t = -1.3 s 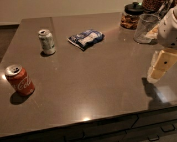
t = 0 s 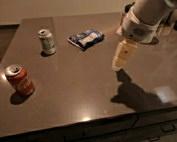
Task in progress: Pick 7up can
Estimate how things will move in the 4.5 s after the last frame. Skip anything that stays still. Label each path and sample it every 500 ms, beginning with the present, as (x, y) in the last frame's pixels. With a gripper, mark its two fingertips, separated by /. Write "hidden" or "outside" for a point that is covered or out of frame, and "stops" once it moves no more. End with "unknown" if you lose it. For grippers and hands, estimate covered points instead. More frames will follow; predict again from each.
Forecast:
silver-green 7up can: (47, 42) (47, 42) (47, 42) (47, 42) (47, 42) (47, 42) (47, 42) (46, 42) (47, 42) (44, 30)
robot gripper: (115, 69)/(117, 32) (97, 65)/(103, 32) (77, 61)/(88, 31) (60, 58)/(73, 31) (45, 56)/(60, 31) (35, 53)/(52, 31) (35, 47)/(48, 32) (37, 42)/(45, 35) (39, 42)/(46, 35) (35, 29)/(43, 22)

